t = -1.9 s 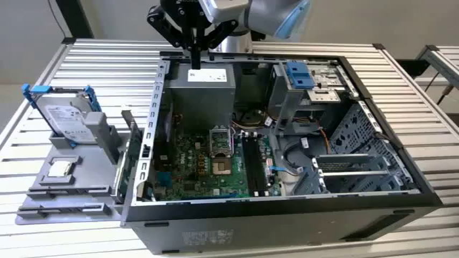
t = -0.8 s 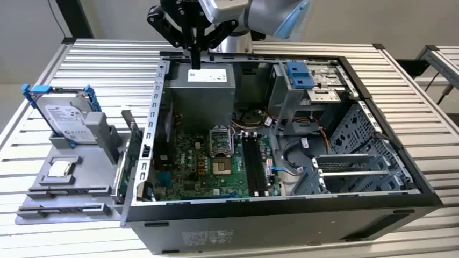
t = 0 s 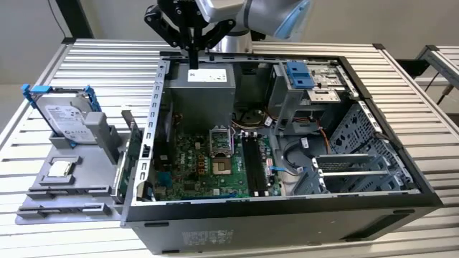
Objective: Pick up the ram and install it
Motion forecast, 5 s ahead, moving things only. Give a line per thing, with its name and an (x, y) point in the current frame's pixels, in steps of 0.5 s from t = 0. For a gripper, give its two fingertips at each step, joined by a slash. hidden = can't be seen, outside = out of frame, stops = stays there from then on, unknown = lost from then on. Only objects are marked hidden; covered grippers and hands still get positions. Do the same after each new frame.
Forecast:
gripper: (194, 67)/(194, 67) (189, 67)/(189, 67) (184, 67)/(184, 67) (180, 67)/(180, 67) (175, 67)/(175, 67) (168, 67)/(168, 67) (162, 67)/(162, 67) (156, 67)/(156, 67) (150, 67)/(150, 67) (144, 67)/(144, 67) (138, 67)/(138, 67)

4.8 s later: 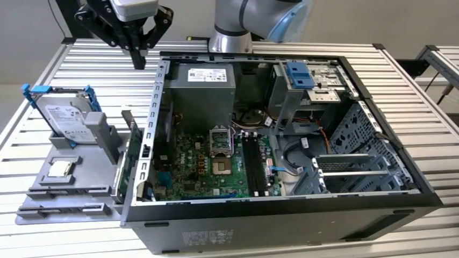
gripper: (140, 67)/(140, 67) (134, 68)/(134, 68) (128, 68)/(128, 68) (122, 68)/(122, 68) (116, 68)/(116, 68) (109, 68)/(109, 68) (101, 68)/(101, 68) (93, 68)/(93, 68) (84, 68)/(84, 68) (76, 68)/(76, 68) (68, 68)/(68, 68)

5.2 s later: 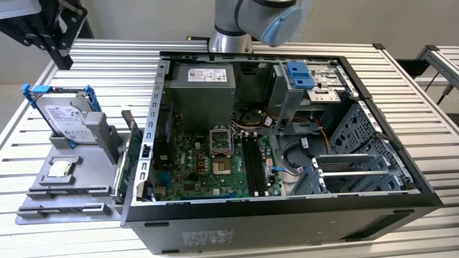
gripper: (65, 68)/(65, 68) (56, 69)/(56, 69) (48, 69)/(48, 69) (39, 69)/(39, 69) (31, 69)/(31, 69) (29, 69)/(29, 69) (27, 70)/(27, 70) (24, 74)/(24, 74) (21, 79)/(21, 79) (17, 84)/(17, 84) (16, 85)/(16, 85)

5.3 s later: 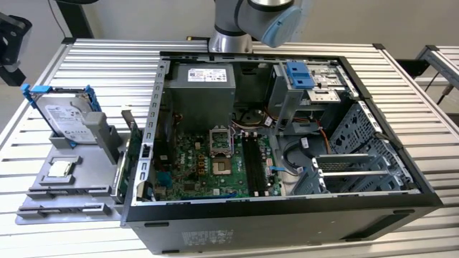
gripper: (16, 85)/(16, 85) (15, 87)/(15, 87) (12, 91)/(12, 91) (8, 96)/(8, 96) (5, 99)/(5, 99) (5, 99)/(5, 99) (4, 101)/(4, 101) outside outside outside outside

